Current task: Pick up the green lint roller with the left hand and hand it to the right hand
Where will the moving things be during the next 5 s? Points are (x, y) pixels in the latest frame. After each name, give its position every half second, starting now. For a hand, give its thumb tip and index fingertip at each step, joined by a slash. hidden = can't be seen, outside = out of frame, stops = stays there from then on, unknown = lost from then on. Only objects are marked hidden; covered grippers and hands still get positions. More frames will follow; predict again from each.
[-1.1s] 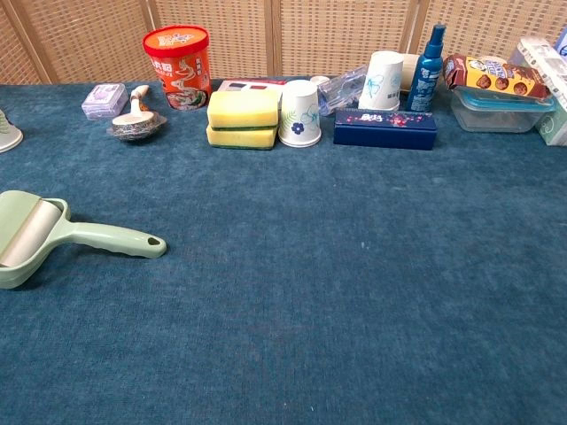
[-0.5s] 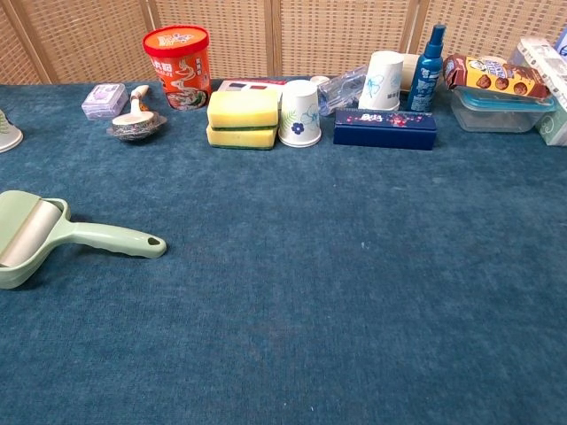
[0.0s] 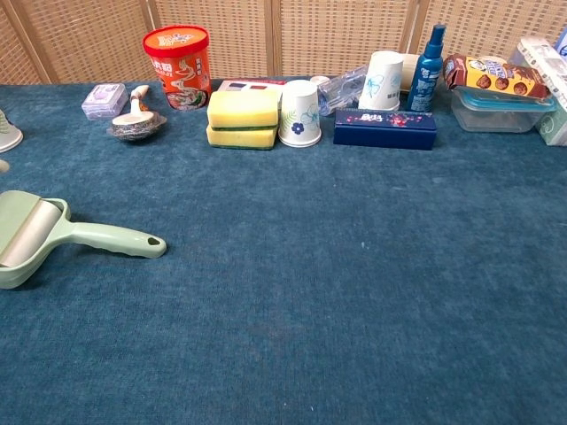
green lint roller: (58, 237) (60, 236) (64, 230) (89, 203) (178, 159) (281, 172) (332, 174) (357, 173) (371, 178) (377, 181) (375, 184)
left robot hand: (0, 252)/(7, 166) (0, 267)/(40, 176) (2, 270)/(54, 187) (25, 248)/(77, 159) (119, 204)/(171, 113) (218, 216)/(260, 128) (268, 218)/(302, 130) (291, 218)/(321, 129) (307, 223)/(334, 133) (314, 228)/(342, 137) (313, 231)/(343, 139)
right robot hand: outside outside outside outside outside (546, 225)/(466, 88) (509, 238)/(434, 105) (472, 247)/(403, 122) (453, 214)/(400, 148) (443, 181)/(414, 181) (444, 181)/(429, 199)

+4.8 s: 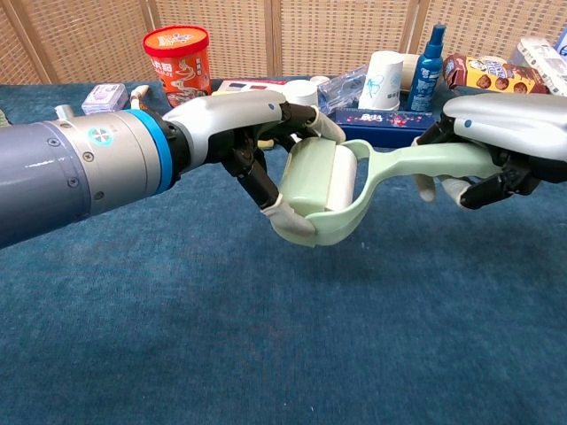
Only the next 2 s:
green lint roller: (376, 183) (375, 185) (393, 178) (410, 170) (420, 166)
left robot hand: (313, 231)/(344, 139) (313, 230)/(343, 139) (288, 225)/(327, 143) (235, 197)/(282, 122) (179, 160)/(229, 87)
right robot hand: (444, 181)/(428, 198) (445, 182)/(430, 201) (462, 175)/(455, 195) (480, 168)/(476, 189) (490, 165)/(486, 185)

